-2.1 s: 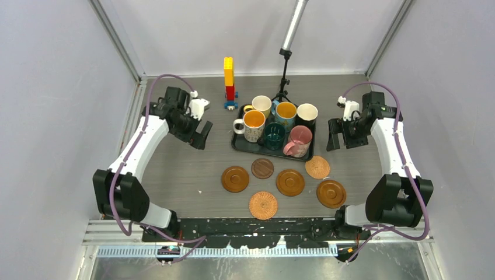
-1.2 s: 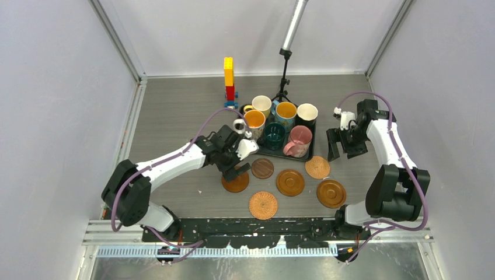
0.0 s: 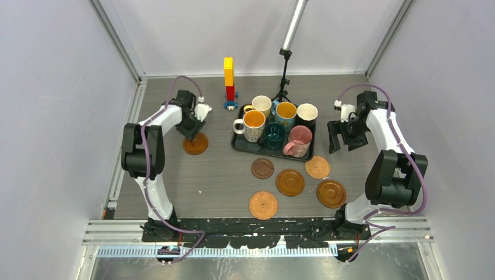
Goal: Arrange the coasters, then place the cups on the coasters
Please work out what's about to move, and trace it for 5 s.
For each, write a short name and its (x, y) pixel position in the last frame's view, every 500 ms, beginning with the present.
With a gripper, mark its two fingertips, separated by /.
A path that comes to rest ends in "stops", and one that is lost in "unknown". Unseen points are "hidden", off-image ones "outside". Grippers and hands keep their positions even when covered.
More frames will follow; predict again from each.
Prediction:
brown wooden coaster: (196, 143) (204, 122) (205, 122) hidden (205, 121) stops
brown wooden coaster: (290, 183) (290, 183) (290, 183) (290, 183) (290, 183) (290, 183) (290, 183) (290, 184) (287, 185) (274, 186) (248, 184)
orange woven coaster: (263, 205) (263, 205) (263, 205) (263, 205) (263, 205) (263, 205) (263, 205) (263, 205) (263, 205) (259, 208) (251, 214)
robot's left gripper: (188, 137)/(193, 140) (199, 112)/(204, 114) (198, 110)/(208, 115) (221, 136)/(230, 149) (274, 166)/(276, 183) (286, 167)/(289, 184) (283, 169)/(286, 185) (282, 170)/(285, 186) (277, 173)/(279, 187) (261, 172)/(264, 184) (236, 168)/(239, 180)

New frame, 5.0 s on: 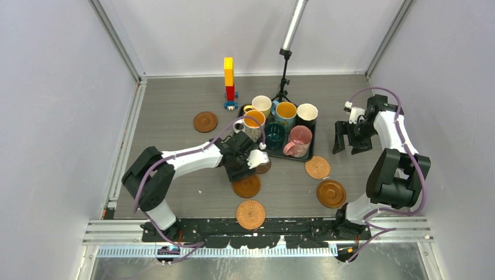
brown wooden coaster: (246, 184) (213, 173) (189, 165) (189, 165) (191, 163) (199, 155) stops
brown wooden coaster: (331, 193) (331, 193) (331, 193) (331, 193) (331, 193) (331, 193) (331, 193) (331, 193) (331, 193) (326, 194) (300, 193)
robot's left gripper: (234, 168)/(238, 179) (196, 161)/(201, 171) (172, 153)/(182, 162) (176, 152)/(187, 161) (186, 155)/(193, 161) (193, 146)/(199, 151) (192, 139)/(204, 148) (254, 151)/(260, 167) (241, 141)/(251, 153) (211, 127)/(225, 135) (193, 131)/(208, 137)
robot's right gripper: (334, 152)/(351, 153) (334, 151)/(351, 152) (333, 148)/(350, 149) (333, 147)/(350, 149) (333, 146)/(350, 148) (334, 144)/(351, 146) (335, 145)/(352, 146) (341, 165)/(356, 163) (337, 191)/(349, 186) (329, 191)/(334, 184) (305, 187)/(308, 180)

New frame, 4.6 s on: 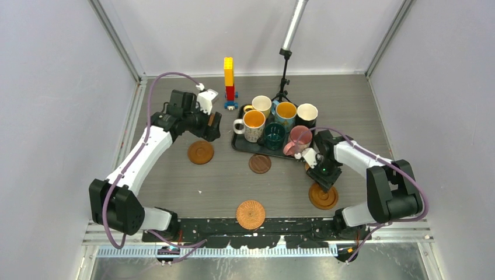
brown wooden coaster: (323, 195) (291, 192) (258, 188) (242, 184) (241, 183) (238, 183) (218, 184) (205, 185) (200, 184) (182, 167) (167, 141)
robot's left gripper: (206, 127)/(220, 135) (188, 133)/(204, 138) (187, 144)/(202, 149) (201, 157)/(214, 166) (225, 167)/(234, 181) (234, 169)/(240, 180) (204, 174)/(208, 181) (194, 169)/(202, 182) (197, 172)/(202, 181) (163, 170)/(169, 176) (159, 132)/(166, 135)
robot's right gripper: (325, 191)/(330, 184) (296, 185)/(300, 178) (260, 183)/(264, 176) (245, 169)/(252, 159) (268, 158)/(278, 148) (276, 154)/(286, 146) (276, 156)/(287, 147) (275, 157)/(286, 148) (275, 157)/(285, 148) (275, 157)/(285, 148) (273, 153)/(284, 144)

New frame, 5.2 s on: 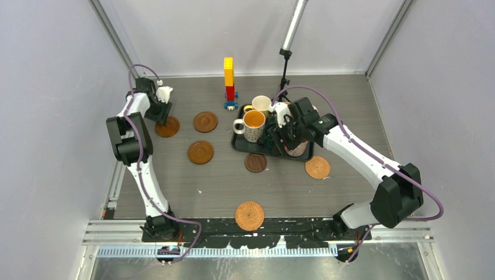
orange woven coaster: (249, 216) (249, 216) (249, 216) (249, 216) (251, 212) (225, 193) (208, 197) (207, 197) (207, 197) (196, 190) (169, 163)
robot's left gripper: (158, 121)/(166, 124) (157, 117)/(168, 121) (189, 128)/(199, 140) (238, 181)/(240, 199) (250, 192)/(250, 208) (220, 178)/(222, 188) (176, 181)/(180, 190) (183, 161)/(190, 176) (202, 181)/(205, 198) (184, 176)/(188, 188) (156, 156)/(163, 165)
robot's right gripper: (273, 152)/(284, 143) (273, 150)/(284, 141) (280, 145)/(291, 137) (289, 149)/(302, 141) (292, 152)/(305, 144) stops

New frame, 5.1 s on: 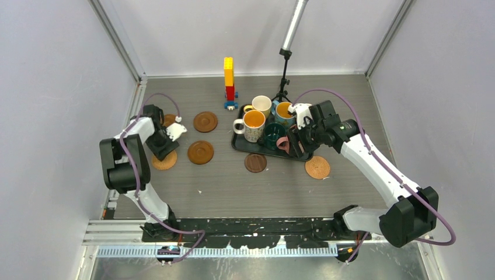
dark wooden coaster: (255, 162) (255, 162) (255, 162) (255, 162) (252, 165) (242, 173) (212, 180) (186, 184) (171, 186) stops
robot's left gripper: (156, 151)/(163, 160) (157, 146)/(164, 155) (181, 136)/(189, 149) (245, 155)/(249, 169) (249, 155)/(253, 164) (235, 166)/(238, 176) (202, 172)/(206, 182) (166, 180)/(172, 188) (158, 180)/(163, 189) (157, 177)/(164, 187) (162, 179)/(168, 190)

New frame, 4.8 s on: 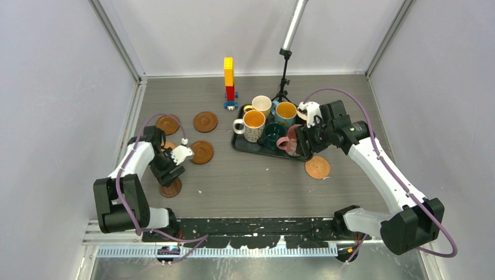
orange woven coaster: (317, 167) (317, 167) (317, 167) (317, 167) (317, 167) (317, 167) (317, 167) (317, 167) (317, 167) (317, 168) (307, 177)
robot's left gripper: (162, 174)/(169, 185) (160, 179)/(167, 191) (157, 179)/(164, 190) (147, 178)/(154, 190) (159, 150)/(169, 163) (237, 155)/(239, 171) (257, 149)/(262, 165) (232, 133)/(241, 148) (204, 131)/(216, 143) (201, 135)/(213, 147) (196, 133)/(209, 145)
robot's right gripper: (297, 151)/(310, 145) (297, 151)/(310, 145) (297, 151)/(310, 145) (297, 151)/(310, 145) (296, 149)/(309, 143) (305, 130)/(320, 127) (327, 155)/(339, 151) (319, 174)/(328, 167) (316, 175)/(321, 169) (320, 175)/(323, 170) (315, 187)/(316, 182)

